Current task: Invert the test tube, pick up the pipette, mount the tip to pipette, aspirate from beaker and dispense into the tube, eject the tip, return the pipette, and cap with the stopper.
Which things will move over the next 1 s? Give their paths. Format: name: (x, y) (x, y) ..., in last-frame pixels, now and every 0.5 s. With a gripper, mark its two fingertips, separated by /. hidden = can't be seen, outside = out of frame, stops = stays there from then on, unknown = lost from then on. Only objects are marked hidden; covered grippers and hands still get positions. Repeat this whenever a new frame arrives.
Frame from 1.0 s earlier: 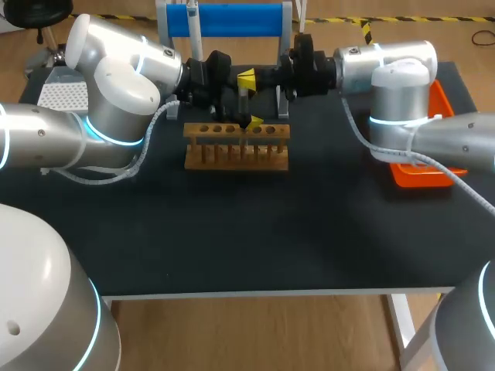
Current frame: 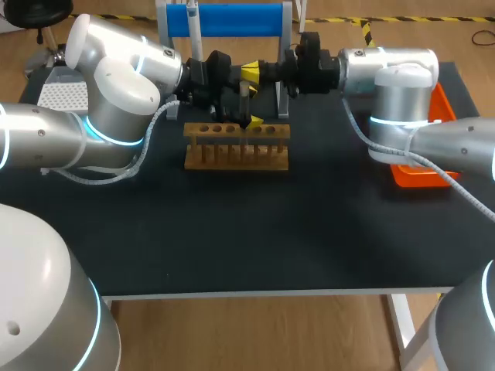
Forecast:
robot's right gripper: (238, 72)/(238, 72) (264, 84)/(265, 69) (280, 110)/(284, 86)

